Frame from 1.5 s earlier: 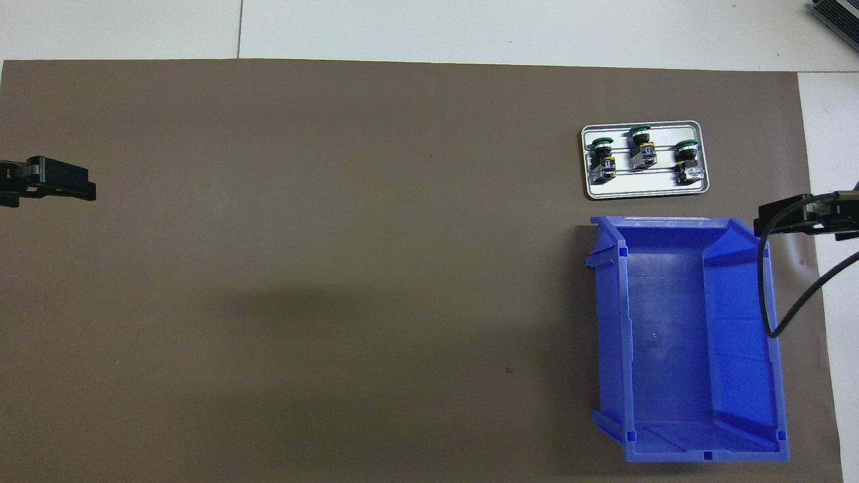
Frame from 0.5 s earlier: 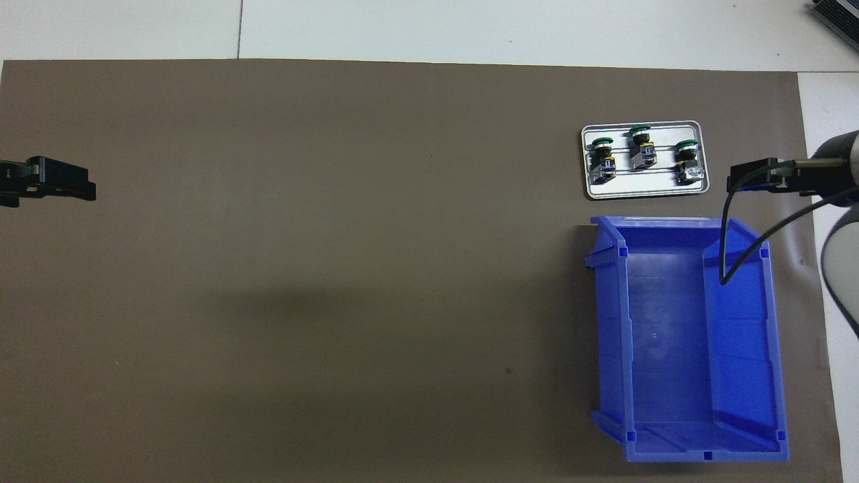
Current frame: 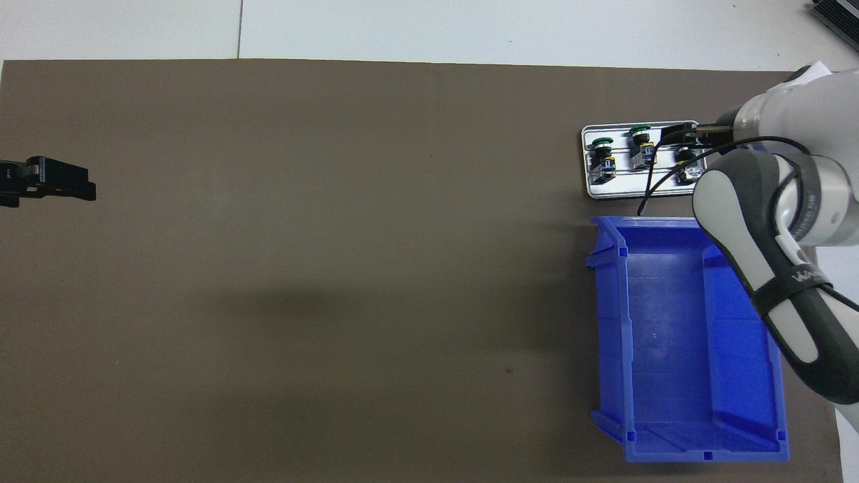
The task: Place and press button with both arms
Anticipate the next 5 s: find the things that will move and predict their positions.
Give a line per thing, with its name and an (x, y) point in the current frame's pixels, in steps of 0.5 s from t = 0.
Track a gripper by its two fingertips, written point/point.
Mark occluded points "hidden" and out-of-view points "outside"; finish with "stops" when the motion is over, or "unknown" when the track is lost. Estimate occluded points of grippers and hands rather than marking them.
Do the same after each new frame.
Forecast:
green-capped push button: (642, 148) (642, 148) (642, 148) (648, 145) (665, 137) (663, 137) (575, 164) (511, 195) hidden (365, 243) (365, 253)
robot's right gripper: (716, 143)/(663, 142) (690, 149)/(643, 149) (673, 153)/(629, 152) (659, 152)/(627, 153) (653, 150)/(637, 149) (686, 134)/(669, 124) (595, 173)/(585, 154) (481, 222)/(479, 203) (403, 241)/(405, 223) (361, 247)/(363, 230) (362, 262)/(363, 246)

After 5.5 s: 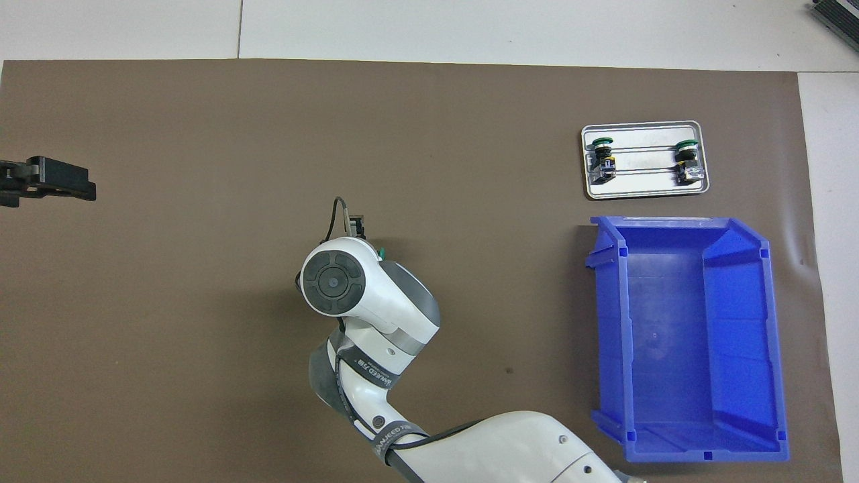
robot's left gripper: (92, 193)/(20, 199) (94, 196)/(22, 202) (186, 206)/(116, 198) (277, 218)/(215, 186) (349, 240)/(309, 192) (359, 238)/(344, 186) (375, 261)/(368, 212) (380, 274)/(375, 228) (379, 289)/(375, 243) stops
robot's right gripper: (363, 280)/(361, 236) (409, 247)/(396, 195) (540, 211)/(503, 166) (663, 187)/(608, 156) (771, 202)/(702, 179) (838, 224)/(765, 201) (824, 240)/(751, 219) stops

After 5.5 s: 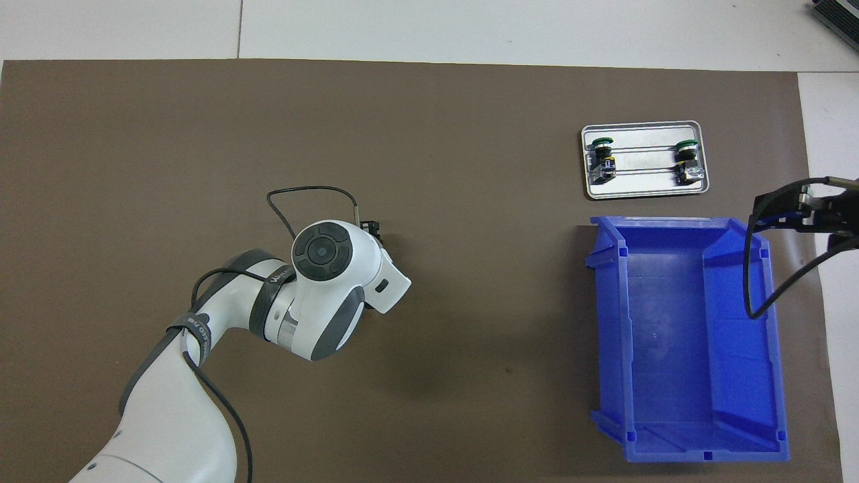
green-capped push button: hidden hidden hidden hidden hidden hidden (321, 208) (286, 211) (273, 224) (282, 235) (300, 246)
robot's left gripper: (381, 289)/(379, 245) (383, 281)/(381, 242) (382, 269)/(381, 243) (381, 263)/(380, 243) (378, 257)/(376, 237) (361, 231)/(358, 211) (333, 219)/(329, 198) (301, 224)/(298, 203) (283, 239)/(282, 218) (295, 248)/(294, 226) (308, 267)/(306, 245)
robot's right gripper: (828, 243)/(753, 225) (829, 233)/(754, 224) (827, 225)/(752, 218) stops

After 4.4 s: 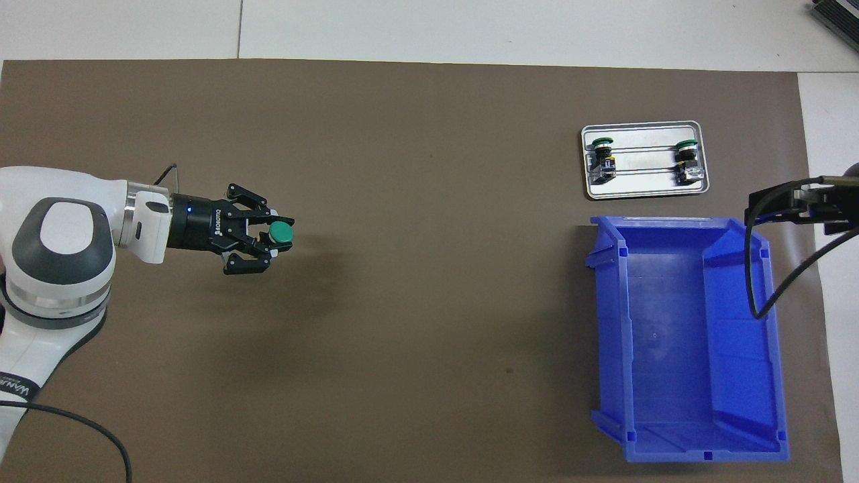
green-capped push button: (281, 233) (298, 245) (315, 257) (333, 266) (343, 277) (348, 280) (350, 285) (352, 288) stops
robot's left gripper: (294, 247)/(293, 225) (306, 265)/(304, 242) (320, 277)/(317, 255) (350, 274)/(346, 252) (355, 285)/(352, 264) (362, 290)/(359, 268) (364, 295)/(361, 273) (366, 298)/(363, 276) (364, 304)/(360, 272) (360, 313)/(354, 265) (360, 310)/(355, 261)

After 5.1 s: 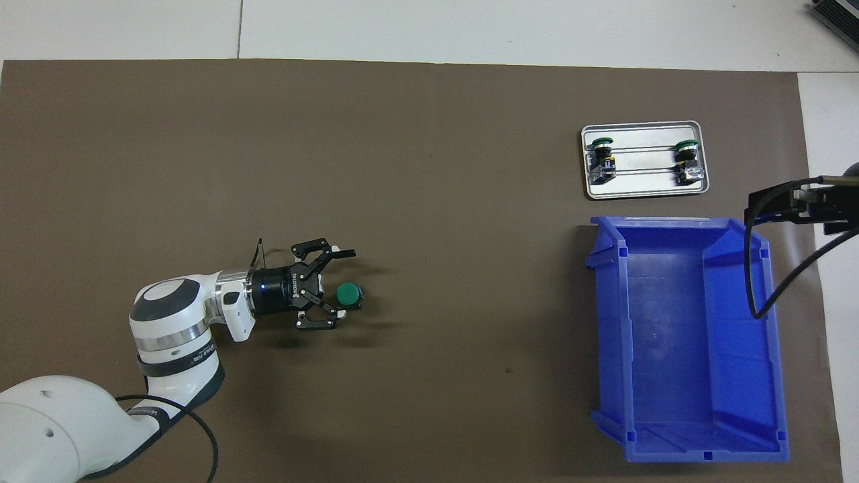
robot's left gripper: (360, 303)/(355, 254) (353, 249)/(351, 199) (341, 201)/(343, 156) (339, 179)/(332, 141) (278, 222)/(247, 189) (257, 251)/(204, 236) (248, 249)/(187, 244) (276, 246)/(254, 248) (325, 240)/(324, 240) (335, 259)/(334, 259) (338, 275)/(337, 276)

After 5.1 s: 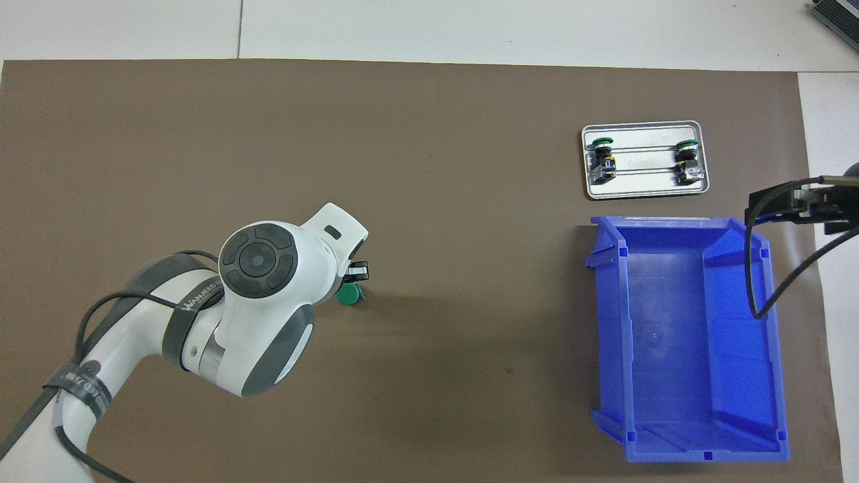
robot's left gripper: (339, 279)/(339, 279) (341, 286)/(341, 286) (345, 290)/(344, 290) (344, 288)/(344, 288) (344, 284)/(343, 284) (298, 239)/(298, 239) (137, 218)/(135, 217) (103, 220)/(48, 218) (104, 220)/(45, 217) stops
robot's right gripper: (824, 226)/(749, 219) (824, 226)/(749, 219) (824, 226)/(749, 219) (824, 226)/(749, 219) (824, 226)/(749, 219) (824, 226)/(749, 219) (824, 226)/(749, 219) (762, 214)/(691, 204) (530, 249)/(479, 214) (404, 297)/(369, 257) (371, 310)/(340, 273)

